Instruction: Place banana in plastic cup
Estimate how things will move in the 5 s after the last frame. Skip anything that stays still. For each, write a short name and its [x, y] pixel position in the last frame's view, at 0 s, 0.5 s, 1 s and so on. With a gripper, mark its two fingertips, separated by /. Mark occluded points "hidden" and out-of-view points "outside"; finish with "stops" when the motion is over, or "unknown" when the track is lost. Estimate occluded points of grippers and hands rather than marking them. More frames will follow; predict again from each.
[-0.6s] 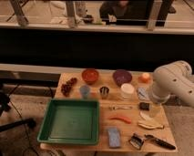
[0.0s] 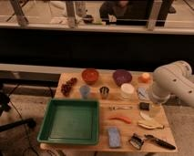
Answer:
robot's right gripper: [151, 114]/[146, 92] [151, 114]/[146, 92] [151, 115]/[146, 93] [152, 118]/[147, 96] [152, 123]/[148, 100] [152, 127]/[147, 104] [150, 130]/[145, 107] [148, 129]/[144, 107] [147, 129]/[143, 108] [145, 130]/[142, 109] [145, 132]/[141, 111]

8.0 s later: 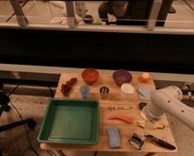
robot's right gripper: [146, 131]/[143, 110] [146, 127]/[143, 106] [151, 126]/[149, 106] [152, 127]/[150, 107] [151, 129]/[150, 109] [149, 130]/[148, 111] [149, 131]/[147, 112] [151, 133]/[148, 113] [151, 133]/[148, 114] stops

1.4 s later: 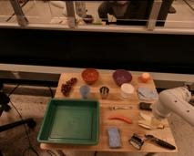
robot's right gripper: [152, 126]/[150, 106] [151, 128]/[149, 108] [150, 130]/[148, 111] [149, 131]/[148, 112] [150, 132]/[148, 113] [151, 133]/[148, 114] [151, 134]/[148, 115] [151, 134]/[148, 115] [150, 132]/[148, 116] [149, 126]/[148, 121] [149, 124]/[149, 122]

